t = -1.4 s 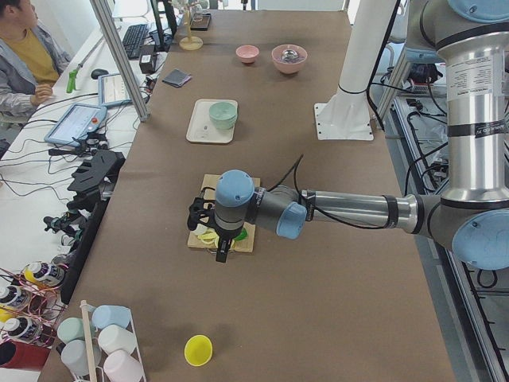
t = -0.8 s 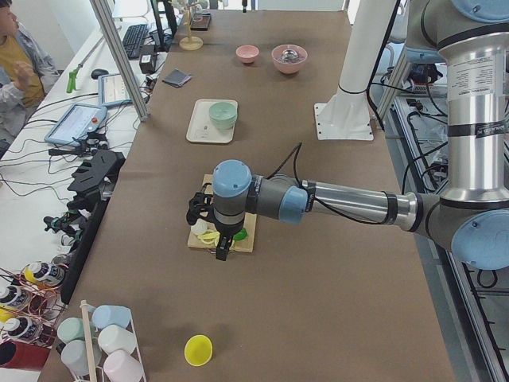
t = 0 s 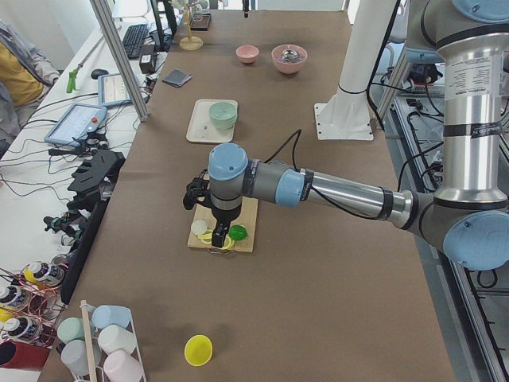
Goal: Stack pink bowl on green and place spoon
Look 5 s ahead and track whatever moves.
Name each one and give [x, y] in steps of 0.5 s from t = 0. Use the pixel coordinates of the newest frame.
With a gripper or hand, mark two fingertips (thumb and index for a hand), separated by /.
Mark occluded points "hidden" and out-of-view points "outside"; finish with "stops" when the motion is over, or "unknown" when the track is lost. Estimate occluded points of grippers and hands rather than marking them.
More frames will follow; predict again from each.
small pink bowl: [247, 54] [247, 54] [247, 54] [246, 55] [243, 60] [236, 73] [229, 86] [224, 93] [221, 97] [219, 101] [220, 104]
white spoon: hidden hidden hidden hidden [236, 186] [236, 186] [236, 186] [237, 183] [238, 178] [239, 170] [231, 151]
human hand on the left: outside outside outside outside [42, 78]/[50, 83] [34, 70]/[42, 74] [26, 63]/[35, 65] [22, 60]/[31, 62] [21, 60]/[30, 62] [20, 60]/[29, 61] [17, 53]/[26, 55]
human hand on the right: outside outside [57, 77]/[63, 75] [55, 77]/[61, 77] [50, 72]/[55, 73] [41, 62]/[44, 59] [32, 52]/[32, 46] [27, 49]/[27, 42] [27, 51]/[25, 44] [26, 52]/[23, 46] [22, 50]/[17, 45]
robot's left gripper: [220, 243]/[230, 218] [215, 234]/[221, 208] [214, 234]/[219, 208] [211, 230]/[217, 205] [210, 218]/[214, 194] [211, 205]/[213, 185] [218, 200]/[216, 184] [227, 195]/[224, 183] [228, 191]/[228, 188] [227, 171]/[227, 170] [213, 130]/[213, 129]
robot's right gripper: [247, 18]/[246, 12] [248, 33]/[247, 27] [247, 45]/[246, 39] [248, 49]/[247, 46] [245, 48]/[245, 48] [233, 52]/[234, 52] [233, 78]/[233, 78] [228, 90]/[229, 90] [225, 93]/[226, 93] [225, 96]/[225, 95] [223, 84]/[228, 79]

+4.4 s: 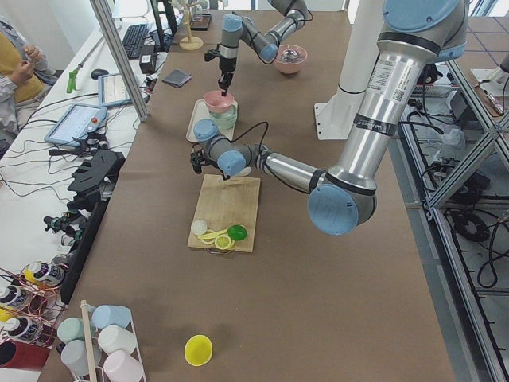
white spoon: [239, 173] [232, 153] [224, 133] [217, 113] stops
human hand on the left: [20, 60]/[29, 61] [17, 54]/[26, 56] [14, 47]/[23, 50] [11, 41]/[20, 44] [14, 47]/[22, 50] [21, 59]/[28, 62] [31, 76]/[37, 80] [41, 92]/[46, 98] [43, 95]/[49, 102] outside outside
human hand on the right: [26, 53]/[24, 46] [22, 50]/[18, 45] [18, 48]/[11, 45] [14, 45]/[5, 44] [17, 49]/[9, 51] [24, 58]/[18, 62] [33, 72]/[29, 77] [43, 87]/[41, 92] [49, 85]/[47, 92] [51, 80]/[50, 86] [52, 78]/[51, 85]
robot's left gripper: [228, 175]/[228, 174] [215, 135]/[215, 134] [205, 110]/[205, 109] [211, 108]/[209, 103] [201, 132]/[199, 113] [193, 205]/[203, 185] [198, 259]/[210, 235] [205, 275]/[218, 249] [205, 270]/[218, 245] [204, 258]/[216, 232] [205, 254]/[217, 229]
robot's right gripper: [224, 95]/[225, 95] [224, 87]/[228, 83] [222, 58]/[227, 54] [222, 51]/[227, 47] [221, 39]/[225, 35] [229, 20]/[229, 15] [234, 10]/[233, 4] stops

